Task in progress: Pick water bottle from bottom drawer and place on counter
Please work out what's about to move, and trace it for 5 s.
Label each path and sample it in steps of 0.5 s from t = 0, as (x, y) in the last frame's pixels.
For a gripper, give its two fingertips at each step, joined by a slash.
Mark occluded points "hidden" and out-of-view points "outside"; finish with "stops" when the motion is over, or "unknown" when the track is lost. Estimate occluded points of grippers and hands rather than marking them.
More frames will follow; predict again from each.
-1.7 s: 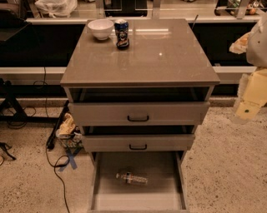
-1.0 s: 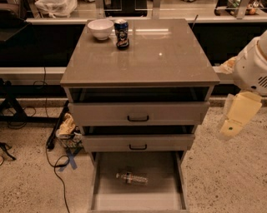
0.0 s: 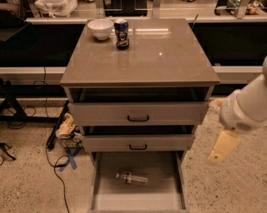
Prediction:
robot gripper: (210, 104)/(211, 162) (200, 121)/(199, 172) (202, 129)/(192, 176) (192, 138)/(179, 178) (184, 149)/(171, 186) (183, 152)/(170, 189) (175, 155)/(165, 191) (168, 159)/(160, 194) (167, 161)/(159, 196) (161, 161)/(155, 195) (154, 162)/(149, 195)

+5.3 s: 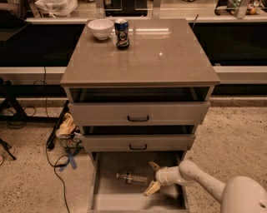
clear plastic water bottle: (133, 178) (133, 178) (133, 178) (131, 177) (134, 176) (141, 174) (154, 173) (157, 172) (169, 169) (183, 161) (191, 156)
robot gripper: (149, 162)/(144, 195) (145, 163)/(139, 195) (141, 165)/(136, 196) (138, 170)/(133, 192) (140, 171)/(136, 187) (147, 170)/(144, 184) (161, 168)/(159, 183) (164, 167)/(162, 182) (176, 163)/(174, 180) (191, 154)/(189, 175) (198, 149)/(197, 170)

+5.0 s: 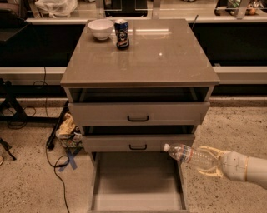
clear plastic water bottle: (191, 156) (189, 140) (190, 122) (189, 106) (182, 89) (177, 75) (174, 66) (169, 59) (168, 43) (166, 42) (165, 44)
robot gripper: (198, 149)/(197, 170) (196, 132)/(195, 154) (197, 112)/(196, 136) (195, 97)/(194, 120) (189, 80)/(187, 103) (184, 66)/(182, 88) (182, 58)/(179, 80) (178, 52)/(172, 73) (178, 40)/(171, 59) (177, 39)/(169, 56) (176, 42)/(167, 56)

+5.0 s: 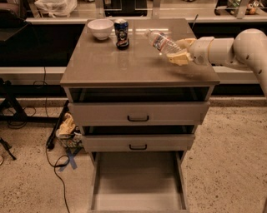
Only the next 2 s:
robot gripper: (176, 42)/(167, 56) (173, 43)/(164, 56) (172, 43)/(161, 59) (180, 38)/(161, 65) (190, 31)/(165, 64)

